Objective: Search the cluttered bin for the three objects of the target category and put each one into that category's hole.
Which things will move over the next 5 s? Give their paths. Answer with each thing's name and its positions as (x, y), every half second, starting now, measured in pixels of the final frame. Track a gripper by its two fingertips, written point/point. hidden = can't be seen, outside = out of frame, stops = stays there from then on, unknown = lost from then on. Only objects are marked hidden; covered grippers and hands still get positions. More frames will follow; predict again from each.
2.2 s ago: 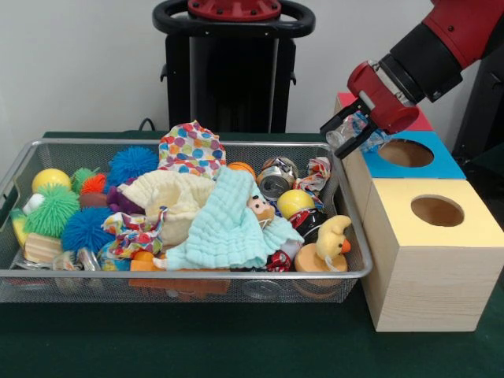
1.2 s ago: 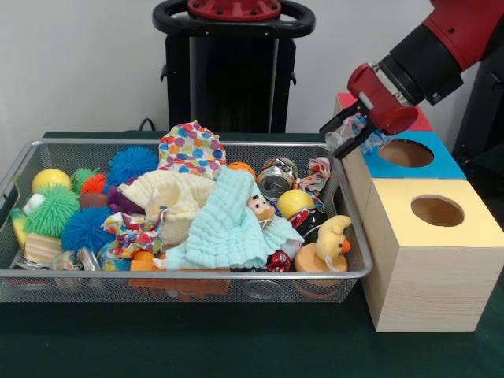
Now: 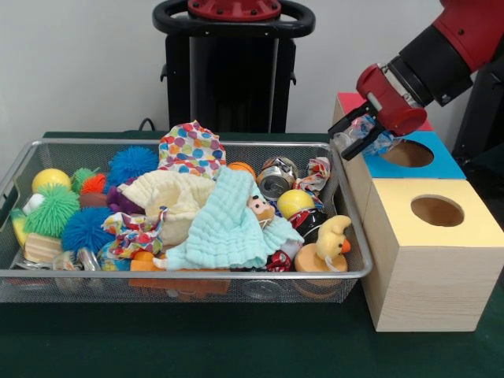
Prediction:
crushed clear plastic bottle: (368, 137) (372, 138) (377, 139) (379, 139) (379, 139) (381, 139) (383, 140) (386, 140) stops
gripper: (339, 145)/(330, 132) (343, 146)/(335, 133) (347, 147)/(339, 134) (348, 147)/(340, 134) (349, 147)/(341, 134) (349, 147)/(341, 134) (355, 148)/(346, 134) stops

